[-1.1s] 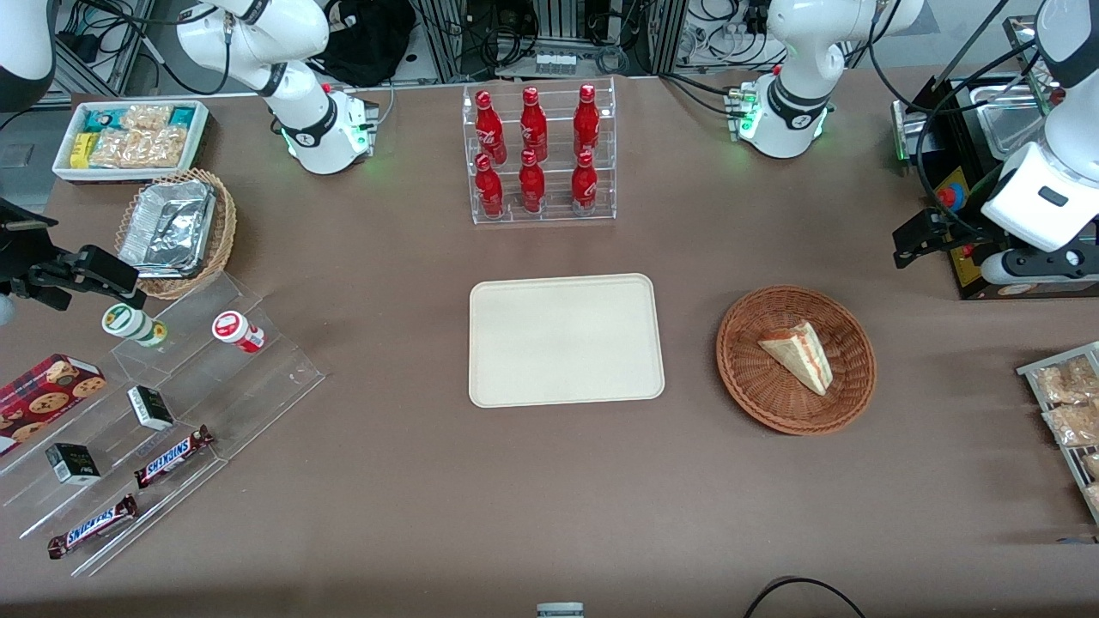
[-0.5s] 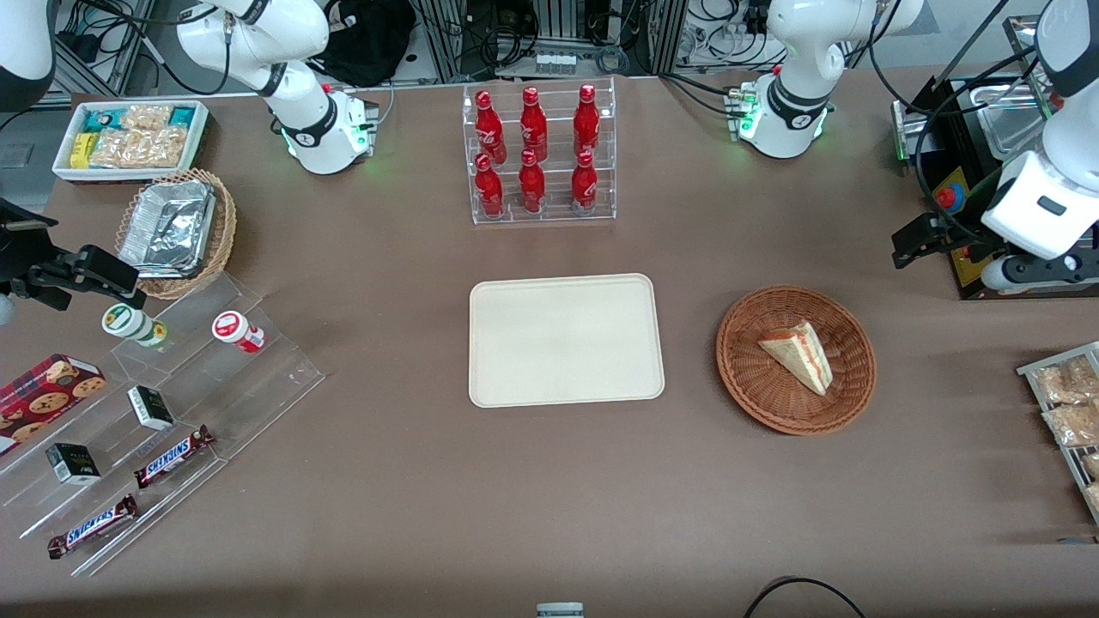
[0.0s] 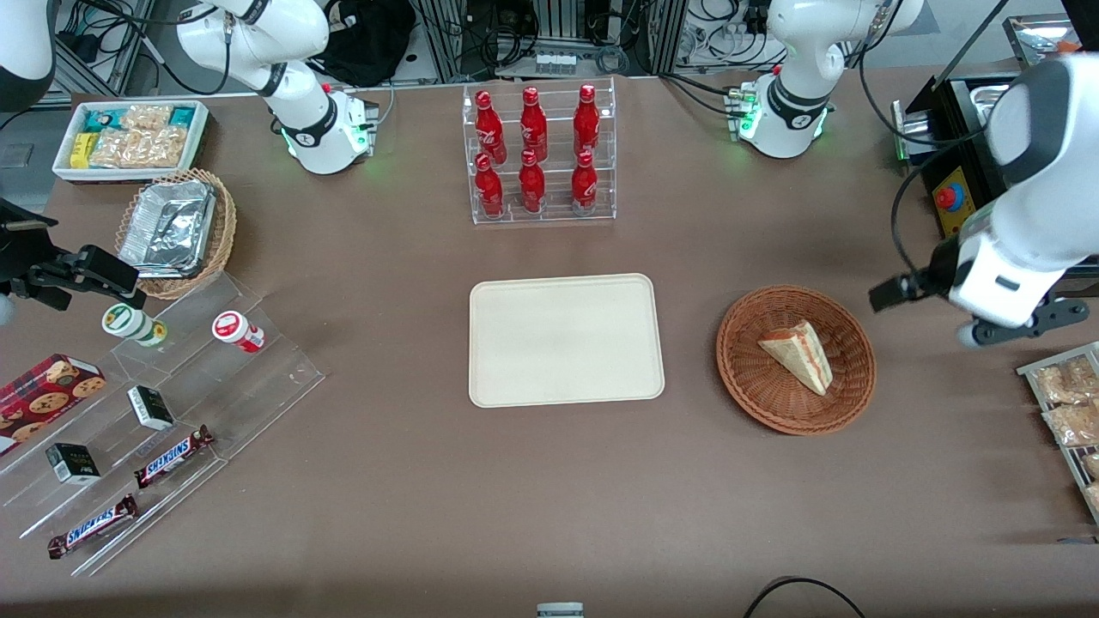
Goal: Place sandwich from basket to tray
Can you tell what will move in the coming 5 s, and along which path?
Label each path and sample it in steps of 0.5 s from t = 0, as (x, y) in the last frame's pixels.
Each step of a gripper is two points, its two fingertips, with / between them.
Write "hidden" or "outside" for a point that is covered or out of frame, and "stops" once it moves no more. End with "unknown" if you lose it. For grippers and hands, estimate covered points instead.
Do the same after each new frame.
triangular sandwich: (799, 354) (799, 354) (799, 354) (799, 354) (800, 354) (805, 354) (809, 354) (769, 360) (715, 369) (637, 373) (578, 365)
gripper: (877, 303)/(937, 287) (855, 336)/(891, 298) (823, 344)/(854, 308) (800, 350)/(828, 315) (792, 356)/(820, 322) (783, 359)/(808, 328) (795, 345)/(804, 335) (827, 339)/(833, 333) (726, 334)/(734, 330) (622, 343)/(630, 341) (570, 341)/(577, 340)

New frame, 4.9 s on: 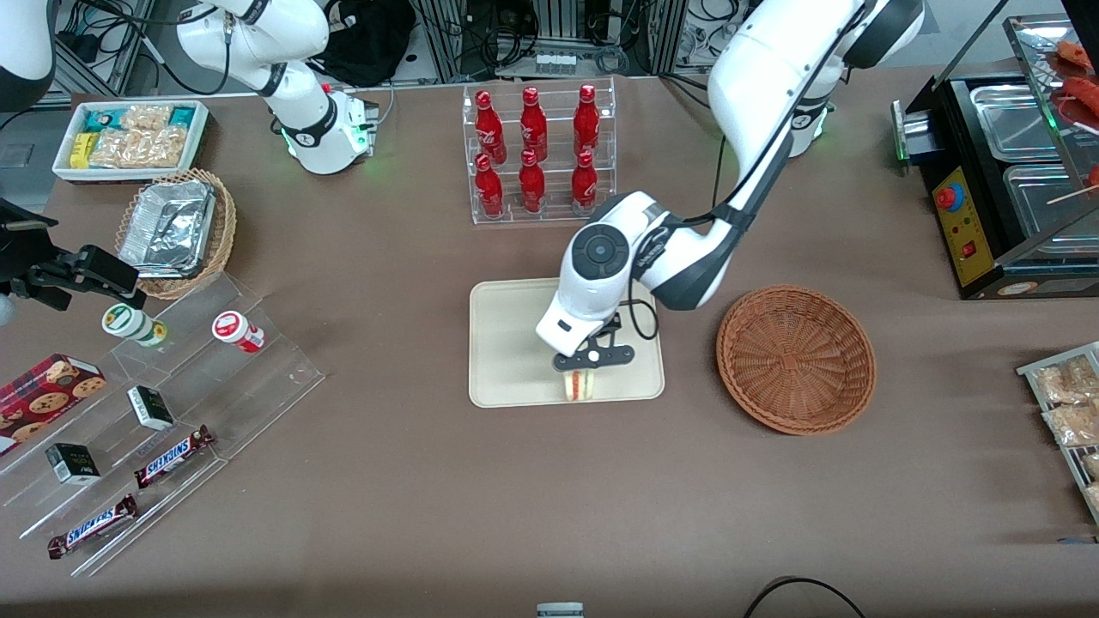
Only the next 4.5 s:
triangular sandwich: (579, 366) (572, 361) (567, 349) stops
gripper: (573, 341)/(581, 341) (569, 341)/(577, 340) (565, 330)/(572, 329) (561, 323)/(575, 322) (549, 327)/(595, 321) (632, 331)/(686, 312) (761, 328)/(816, 298) (848, 271)/(912, 248) (891, 234)/(961, 220) (920, 217)/(992, 211)

